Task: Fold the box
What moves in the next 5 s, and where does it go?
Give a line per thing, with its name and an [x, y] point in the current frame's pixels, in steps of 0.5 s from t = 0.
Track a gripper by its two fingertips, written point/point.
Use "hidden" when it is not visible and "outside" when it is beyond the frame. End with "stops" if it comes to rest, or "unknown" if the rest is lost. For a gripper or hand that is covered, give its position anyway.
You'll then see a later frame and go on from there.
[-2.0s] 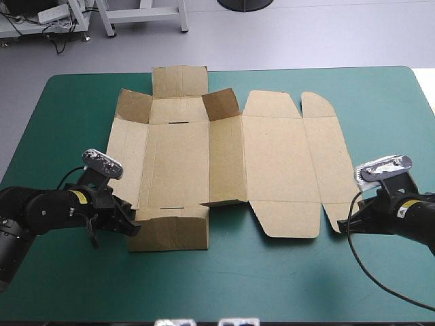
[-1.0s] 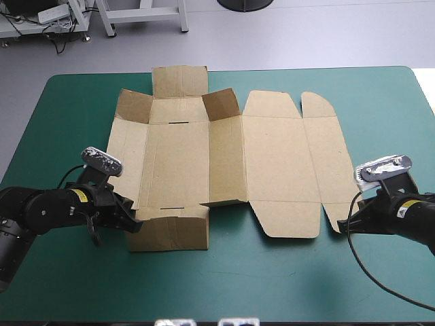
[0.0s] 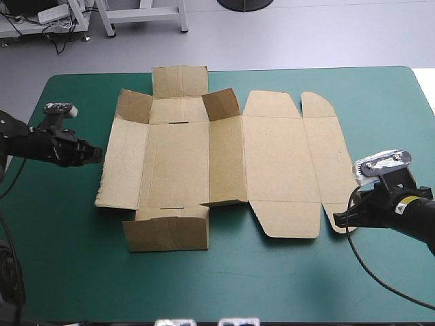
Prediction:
brown cardboard box: [226, 159] [226, 159] [226, 159] [226, 159] [226, 159] [228, 158] [228, 169] [225, 197] [228, 205] stops
left gripper: [102, 160]/[102, 150] [86, 168]/[86, 162] [93, 176]/[94, 167] [107, 184]/[111, 172] [127, 183]/[132, 173] [135, 167]/[137, 163] [150, 145]/[152, 141] [182, 128]/[183, 124] [199, 115]/[199, 111] [197, 117]/[197, 113] [193, 117]/[193, 113]
right gripper: [345, 214]/[355, 196] [344, 213]/[354, 195] [343, 213]/[352, 194] [343, 213]/[351, 194] [342, 212]/[351, 194] [341, 213]/[349, 195] [343, 210]/[350, 190] [347, 200]/[353, 174] [352, 184]/[359, 152] [347, 163]/[355, 135] [332, 132]/[341, 111]

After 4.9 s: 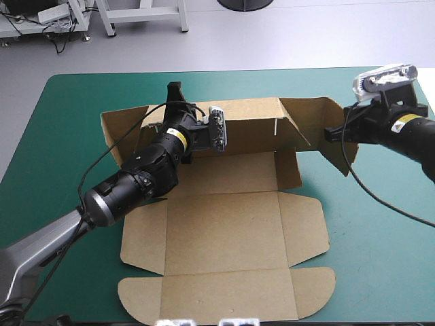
brown cardboard box: [228, 202] [225, 200] [222, 197] [218, 197] [215, 200] stops
left gripper: [194, 117]/[194, 113] [192, 117]/[192, 113] [191, 117]/[191, 113] [193, 120]/[193, 116] [192, 123]/[192, 119] [189, 122]/[189, 118] [190, 123]/[190, 119] [190, 123]/[190, 119] [191, 124]/[191, 120] [193, 126]/[193, 122] [193, 128]/[193, 124]
right gripper: [335, 134]/[344, 113] [317, 121]/[325, 103] [299, 108]/[306, 93] [284, 102]/[291, 90] [283, 133]/[286, 122] [277, 144]/[278, 134] [274, 150]/[275, 145] [273, 155]/[276, 148] [263, 164]/[275, 148] [258, 158]/[270, 146] [259, 150]/[267, 144]

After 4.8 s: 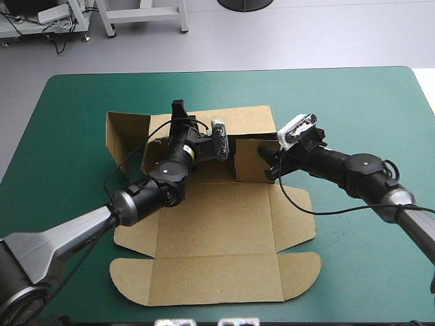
brown cardboard box: [213, 202] [213, 202] [213, 203] [214, 205] [219, 214] [225, 223] [225, 226] [238, 230] [249, 232] [255, 229] [263, 219]
left gripper: [193, 128]/[193, 124] [193, 130]/[193, 126] [193, 132]/[193, 127] [192, 136]/[192, 131] [193, 151]/[191, 143] [193, 166]/[190, 155] [189, 184]/[169, 151] [151, 170]/[135, 146] [118, 157]/[106, 141] [106, 153]/[94, 138] [106, 153]/[94, 138]
right gripper: [258, 151]/[267, 145] [260, 150]/[267, 144] [261, 148]/[266, 144] [262, 148]/[265, 143] [260, 148]/[264, 144] [258, 149]/[262, 145] [259, 151]/[262, 147] [282, 157]/[286, 154] [296, 160]/[301, 158] [286, 150]/[292, 148] [278, 132]/[285, 130]

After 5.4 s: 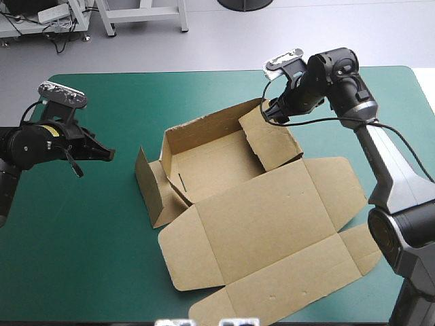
brown cardboard box: [259, 213] [257, 211] [261, 186] [266, 160] [266, 142] [257, 141] [256, 146] [251, 160] [241, 160] [225, 163] [217, 169]
left gripper: [107, 153]/[94, 137] [109, 153]/[96, 137] [99, 150]/[91, 138] [89, 146]/[86, 138] [96, 140]/[95, 134] [137, 126]/[136, 120] [160, 119]/[159, 113] [170, 118]/[170, 113] [168, 123]/[168, 118] [160, 131]/[160, 126] [160, 132]/[160, 127]
right gripper: [275, 123]/[285, 122] [277, 153]/[290, 148] [293, 130]/[304, 127] [310, 106]/[319, 105] [321, 88]/[327, 90] [318, 86]/[325, 88] [309, 90]/[316, 91] [283, 102]/[290, 103] [266, 107]/[273, 108] [254, 112]/[261, 112] [249, 119]/[256, 118]

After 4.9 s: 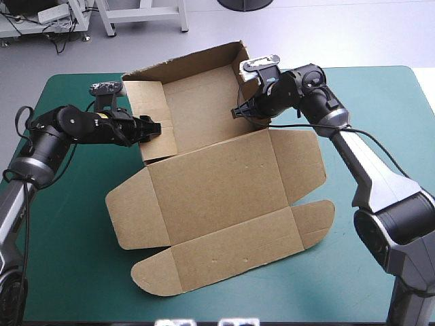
brown cardboard box: [217, 168] [217, 172] [220, 201] [221, 205] [223, 205] [225, 206] [223, 203] [218, 198] [214, 194] [214, 194] [221, 192]
left gripper: [160, 131]/[160, 126] [160, 134]/[159, 130] [163, 153]/[162, 149] [165, 156]/[164, 152] [171, 159]/[170, 154] [176, 162]/[176, 157] [161, 158]/[160, 151] [131, 149]/[126, 138] [101, 149]/[94, 135] [81, 202]/[76, 186] [80, 207]/[76, 195]
right gripper: [247, 116]/[254, 116] [253, 124]/[260, 123] [254, 146]/[261, 146] [254, 151]/[262, 150] [251, 153]/[264, 151] [248, 155]/[265, 153] [250, 148]/[267, 145] [256, 134]/[270, 131] [259, 123]/[271, 121] [250, 135]/[258, 134] [257, 133]/[263, 131]

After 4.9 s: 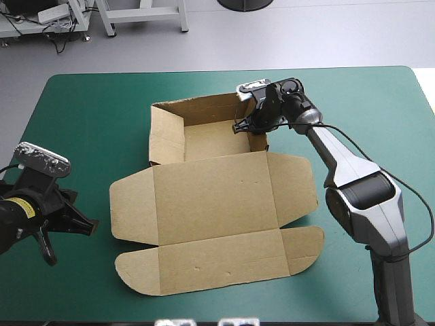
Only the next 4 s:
brown cardboard box: [214, 194] [259, 185] [339, 166] [352, 165] stops
left gripper: [80, 207]/[76, 195] [80, 207]/[76, 195] [76, 205]/[71, 193] [76, 206]/[72, 193] [77, 206]/[73, 194] [79, 207]/[75, 194] [82, 208]/[77, 195] [92, 210]/[89, 198] [97, 211]/[94, 199]
right gripper: [251, 134]/[258, 133] [285, 123]/[292, 121] [388, 117]/[394, 117] [407, 121]/[421, 123] [407, 103]/[421, 102] [408, 77]/[419, 72] [377, 64]/[386, 53] [318, 154]/[326, 138] [324, 200]/[330, 184]

